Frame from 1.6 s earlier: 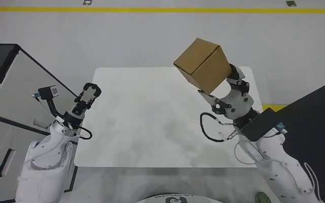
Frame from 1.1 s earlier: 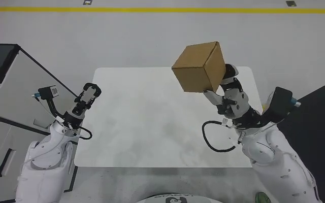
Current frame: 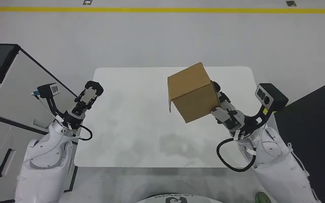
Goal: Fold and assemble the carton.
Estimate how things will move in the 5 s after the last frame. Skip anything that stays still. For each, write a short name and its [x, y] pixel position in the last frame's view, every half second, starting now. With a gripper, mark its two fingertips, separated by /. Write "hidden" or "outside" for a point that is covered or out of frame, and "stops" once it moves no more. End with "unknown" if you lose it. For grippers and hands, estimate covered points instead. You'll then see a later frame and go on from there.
brown cardboard carton: [193, 92] [187, 93] [180, 93] [171, 97] [163, 101] [154, 105] [160, 103] [165, 102] [170, 101] [173, 101] [177, 101]
robot's left gripper: [98, 84]/[94, 91] [116, 86]/[111, 97] [135, 98]/[135, 98] [148, 106]/[148, 106] [152, 110]/[152, 110] [154, 112]/[154, 113] [153, 112]/[153, 112] [147, 105]/[147, 105] [129, 86]/[131, 104] [120, 82]/[124, 102] [107, 78]/[115, 95]
robot's right gripper: [211, 108]/[201, 86] [208, 106]/[196, 88] [196, 104]/[186, 91] [180, 106]/[174, 95] [172, 110]/[168, 99] [168, 113]/[165, 101] [179, 106]/[175, 95] [188, 107]/[184, 93] [179, 117]/[183, 97] [181, 120]/[188, 95] [186, 120]/[192, 90]

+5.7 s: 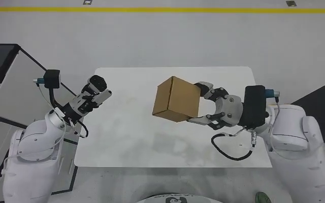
brown cardboard carton: [177, 99] [175, 100] [173, 99] [171, 96] [175, 96] [187, 98] [184, 98] [181, 99] [182, 100] [183, 102] [184, 105]
robot's right gripper: [186, 118]/[193, 85] [185, 120]/[191, 82] [184, 117]/[190, 79] [179, 113]/[185, 80] [179, 113]/[186, 80] [191, 110]/[200, 88] [191, 110]/[201, 89] [181, 109]/[194, 94] [180, 110]/[193, 97] [180, 111]/[195, 102] [182, 109]/[198, 102]

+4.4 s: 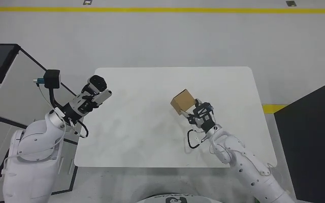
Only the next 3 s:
brown cardboard carton: [183, 101] [184, 104] [184, 107] stops
robot's right gripper: [181, 110]/[195, 101] [182, 109]/[198, 102] [180, 113]/[195, 107] [180, 116]/[195, 109] [176, 118]/[200, 109] [198, 107]/[225, 99] [226, 100]/[255, 97]

